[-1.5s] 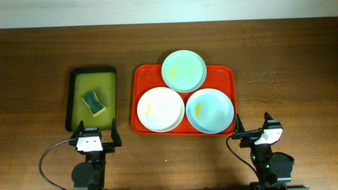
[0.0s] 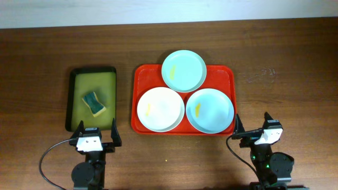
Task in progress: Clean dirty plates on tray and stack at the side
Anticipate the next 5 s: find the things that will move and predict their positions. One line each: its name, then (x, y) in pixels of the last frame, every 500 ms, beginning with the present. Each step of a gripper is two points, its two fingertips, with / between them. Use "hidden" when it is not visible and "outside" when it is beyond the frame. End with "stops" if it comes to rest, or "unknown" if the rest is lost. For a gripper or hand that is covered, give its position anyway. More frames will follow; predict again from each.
robot's left gripper: (83, 121)/(112, 119) (83, 121)/(112, 119) (83, 121)/(112, 119) (83, 121)/(112, 119) (83, 121)/(112, 119) (83, 121)/(112, 119) (136, 150)/(156, 180) (109, 106)/(139, 132) (88, 96)/(118, 95) (68, 112)/(88, 94) (85, 106)/(101, 93)

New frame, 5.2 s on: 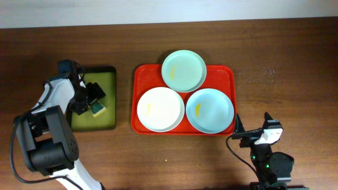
green and yellow sponge: (94, 104) (90, 92) (90, 91) (102, 99) (144, 105) (166, 108) (158, 108) stops
robot's left gripper: (88, 109)/(103, 97) (93, 106)/(93, 106) (82, 79)/(82, 79) (93, 85)/(93, 85) (146, 88)/(146, 88) (165, 108)/(165, 108) (151, 110)/(160, 108) (112, 97)/(140, 91) (109, 100)/(137, 94) stops
robot's right gripper: (237, 114)/(264, 112) (237, 114)/(264, 112) (237, 114)/(264, 112) (237, 114)/(264, 112) (237, 114)/(264, 112) (237, 114)/(264, 112) (237, 114)/(264, 112) (237, 113)/(265, 111) (237, 122)/(258, 103) (208, 87)/(220, 87) (180, 82)/(191, 81)

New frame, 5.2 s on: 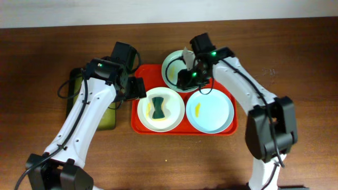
green and yellow sponge: (158, 108) (158, 108) (158, 108) (158, 107) (159, 106) (153, 105) (155, 99) (151, 103) (149, 109) (143, 106) (125, 97)
white plate: (161, 109) (161, 109) (162, 109) (161, 108) (161, 107) (160, 107) (160, 107) (160, 107) (160, 107) (160, 107) (161, 98)
robot's left gripper: (111, 100)/(139, 93) (111, 100)/(139, 93) (118, 99)/(137, 95) (148, 109)/(165, 108) (156, 111)/(167, 111) (146, 112)/(146, 112) (156, 101)/(156, 101) (144, 108)/(144, 108) (158, 109)/(158, 109) (139, 111)/(139, 111) (116, 96)/(116, 96)
robot's right gripper: (177, 87)/(185, 86) (176, 97)/(185, 95) (182, 100)/(182, 100) (182, 101)/(182, 101) (182, 103)/(182, 103) (181, 103)/(181, 103) (181, 103)/(181, 103) (181, 103)/(181, 103) (181, 103)/(181, 103) (181, 103)/(181, 103) (185, 88)/(185, 88)

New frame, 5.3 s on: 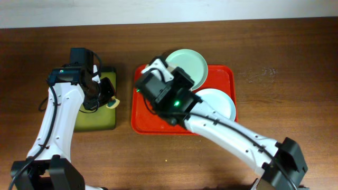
white plate: (161, 84) (165, 70) (161, 85) (159, 87) (167, 80) (223, 61) (275, 71) (266, 82) stops
robot's right gripper: (180, 71)/(180, 71) (170, 60)/(170, 60) (169, 77)/(169, 77) (183, 84)/(183, 84) (172, 82)/(172, 82) (250, 61)/(250, 61) (295, 90)/(296, 91) (271, 59)/(285, 75) (193, 80)/(216, 77) (192, 79)/(213, 78) (200, 76)/(214, 78)

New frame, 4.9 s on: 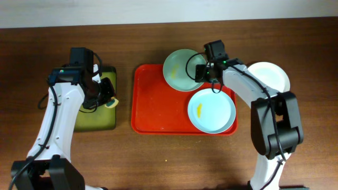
green and yellow sponge: (109, 97) (109, 97) (109, 96) (109, 94) (109, 94) (109, 94) (110, 94) (112, 94) (123, 92) (123, 90) (129, 92)
pale green plate: (185, 70) (176, 79) (156, 104) (152, 118) (158, 105) (161, 97) (156, 99) stops
robot's left gripper: (109, 99)/(109, 99) (109, 99)/(109, 99) (109, 98)/(109, 98) (109, 97)/(109, 97) (109, 96)/(109, 96) (109, 96)/(109, 96) (109, 96)/(109, 96) (113, 96)/(113, 96) (122, 92)/(122, 92) (122, 92)/(122, 92) (147, 91)/(147, 91)
robot's right gripper: (199, 76)/(215, 77) (198, 81)/(198, 81) (176, 98)/(176, 98) (171, 107)/(171, 107) (191, 88)/(191, 88) (179, 94)/(181, 94) (172, 97)/(185, 93) (169, 98)/(188, 92) stops

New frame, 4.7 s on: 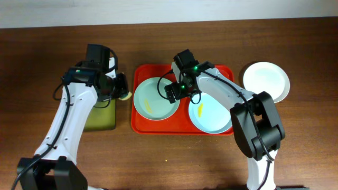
green and yellow sponge: (123, 90) (134, 94) (144, 98) (151, 100) (155, 101) (153, 100) (149, 102) (141, 102) (132, 95) (123, 88) (122, 89)
robot's left gripper: (123, 91)/(123, 91) (146, 97)/(146, 97) (146, 102)/(146, 102) (151, 104)/(151, 104) (157, 105)/(157, 105) (143, 108)/(143, 108) (156, 109)/(156, 109) (146, 101)/(146, 101) (142, 112)/(142, 112) (122, 89)/(122, 89) (120, 92)/(120, 92)
robot's right gripper: (169, 98)/(188, 92) (169, 98)/(188, 92) (166, 99)/(185, 93) (170, 98)/(179, 96) (180, 99)/(181, 99) (183, 100)/(183, 100) (184, 100)/(184, 100) (184, 100)/(184, 100) (184, 100)/(185, 100) (189, 78)/(191, 78) (175, 91)/(195, 85)

